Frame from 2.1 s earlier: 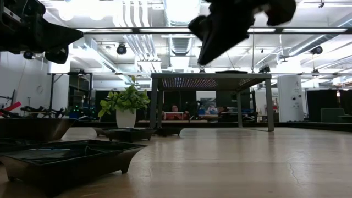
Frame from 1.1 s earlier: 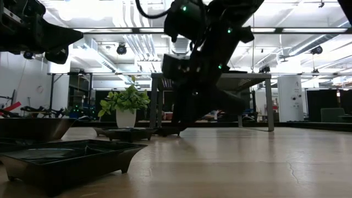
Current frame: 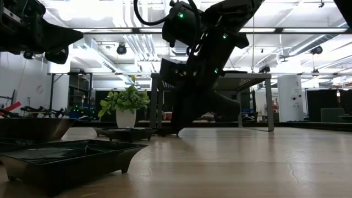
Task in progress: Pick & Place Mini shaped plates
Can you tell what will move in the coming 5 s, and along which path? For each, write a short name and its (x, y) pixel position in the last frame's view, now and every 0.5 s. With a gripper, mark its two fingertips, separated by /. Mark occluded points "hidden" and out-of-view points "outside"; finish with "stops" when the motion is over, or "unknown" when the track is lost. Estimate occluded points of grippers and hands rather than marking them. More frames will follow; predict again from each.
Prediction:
small black footed plate: (168, 131) (170, 131) (168, 119) (176, 99) (185, 79) (191, 67) (194, 67) hidden hidden hidden hidden
robot's right gripper: (175, 130)/(172, 127) (175, 134)/(174, 133) (173, 121)/(173, 121) (173, 47)/(173, 47) (183, 51)/(183, 51) (194, 67)/(194, 67) (196, 66)/(196, 66) (198, 72)/(198, 72) (197, 73)/(197, 72) (192, 68)/(191, 67) (178, 52)/(178, 52)

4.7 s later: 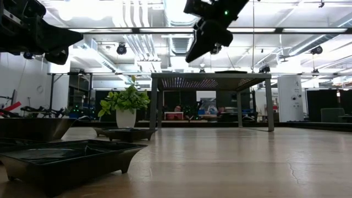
small black footed plate: (130, 135) (130, 135) (130, 135) (130, 135) (130, 135) (130, 135) (132, 128) (139, 109) (156, 59) (178, 39) (189, 51)
robot's right gripper: (187, 62)/(187, 61) (174, 58)/(172, 58) (159, 93)/(157, 91) (146, 122)/(138, 115) (146, 129)/(140, 123) (147, 138)/(142, 133) (144, 134)/(144, 134) (143, 105)/(143, 105) (161, 57)/(161, 57) (182, 30)/(182, 29) (194, 53)/(194, 53)

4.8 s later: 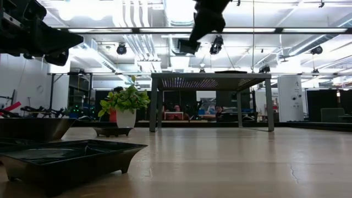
small black footed plate: (189, 47) (191, 56) (193, 66) (195, 71) (195, 73) hidden hidden hidden hidden hidden hidden
robot's right gripper: (190, 43)/(190, 43) (193, 59)/(193, 59) (194, 64)/(194, 64) (195, 70)/(195, 70) (198, 73)/(198, 72) (196, 73)/(196, 72) (196, 72)/(196, 72) (197, 68)/(197, 68) (191, 63)/(191, 63) (192, 70)/(192, 70) (193, 74)/(193, 74)

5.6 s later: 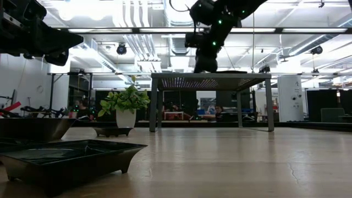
robot's right gripper: (194, 74)/(194, 74) (194, 74)/(194, 74) (191, 63)/(191, 63) (194, 66)/(194, 66) (197, 68)/(197, 68) (196, 69)/(196, 69) (196, 69)/(195, 68) (198, 71)/(198, 71) (199, 70)/(199, 70) (199, 71)/(199, 71) (198, 62)/(197, 60)

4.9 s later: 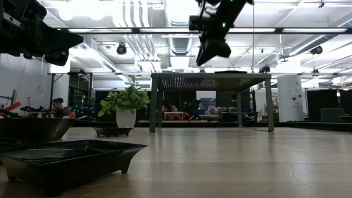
black square footed plate: (69, 163) (69, 163) (69, 163) (69, 163) (69, 163) (69, 163) (69, 162) (74, 154) (101, 135) (118, 126) (134, 89)
robot's right gripper: (199, 66)/(198, 64) (191, 49)/(190, 48) (184, 32)/(183, 33) (149, 30)/(145, 31) (136, 93)/(126, 86) (110, 132)/(99, 117) (100, 164)/(91, 146) (106, 161)/(105, 160) (109, 120)/(109, 120) (121, 121)/(121, 121) (115, 91)/(115, 91)

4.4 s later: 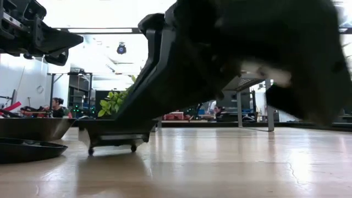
black square footed plate: (114, 134) (131, 97) (147, 60) (163, 23) (176, 40) (188, 57) (192, 64) (195, 70) (196, 71) stops
robot's right gripper: (120, 122)/(120, 122) (117, 97)/(117, 97) (133, 66)/(133, 66) (165, 13)/(165, 13) (184, 22)/(184, 22) (190, 51)/(190, 51) (193, 59)/(193, 59) (195, 65)/(195, 65) (196, 66)/(196, 66) (196, 67)/(195, 64) (212, 57)/(211, 56)

